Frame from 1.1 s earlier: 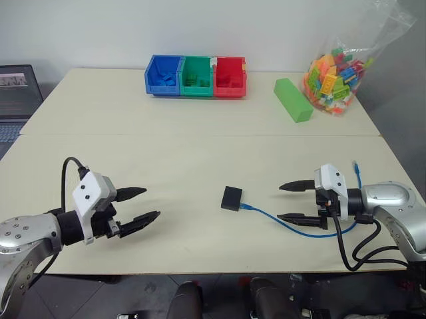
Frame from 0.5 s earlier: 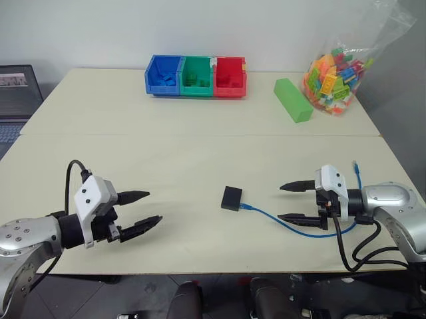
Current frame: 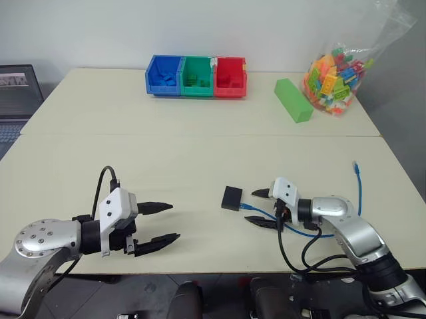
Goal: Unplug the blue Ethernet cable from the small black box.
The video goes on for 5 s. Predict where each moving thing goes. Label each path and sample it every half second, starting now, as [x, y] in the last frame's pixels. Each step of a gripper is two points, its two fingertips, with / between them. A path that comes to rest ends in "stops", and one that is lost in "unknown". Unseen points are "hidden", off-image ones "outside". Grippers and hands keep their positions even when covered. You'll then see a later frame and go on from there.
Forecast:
small black box: [232, 199] [232, 198] [228, 195] [208, 184] [200, 180] [198, 179] [200, 187] [201, 192] stops
blue Ethernet cable: [313, 215] [313, 215] [310, 212] [297, 200] [293, 196] [292, 195] [292, 200] [291, 201] [290, 200] [290, 200] [289, 204]
left gripper: [173, 206]/[180, 235] [175, 200]/[183, 225] [179, 191]/[188, 212] [193, 179]/[202, 192] [201, 177]/[205, 186] [201, 177]/[203, 183] [203, 186]/[204, 192] [205, 191]/[205, 198] stops
right gripper: [251, 193]/[244, 217] [247, 198]/[243, 212] [240, 200]/[239, 204] [223, 186]/[223, 191] [216, 181]/[217, 187] [214, 179]/[215, 187] [222, 180]/[221, 197] [222, 186]/[218, 202] [218, 190]/[214, 202] [216, 192]/[213, 201] [215, 196]/[213, 201]

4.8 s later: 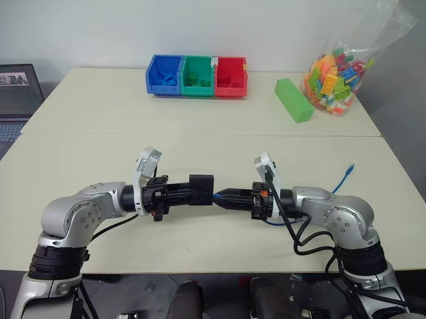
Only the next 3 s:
small black box: [201, 190] [199, 194] [189, 189] [190, 184] [180, 174] [166, 166] [157, 161]
blue Ethernet cable: [289, 203] [290, 206] [297, 193] [302, 186] stops
left gripper: [204, 189]/[204, 195] [203, 193]/[203, 199] [193, 189]/[194, 195] [192, 183]/[194, 189] [180, 172]/[186, 178] [162, 162]/[176, 169] [148, 157]/[172, 164]
right gripper: [214, 194]/[213, 200] [215, 198]/[214, 203] [236, 161]/[236, 164] [241, 147]/[241, 149] [246, 143]/[235, 154] [236, 151]/[227, 168] [230, 156]/[222, 176]

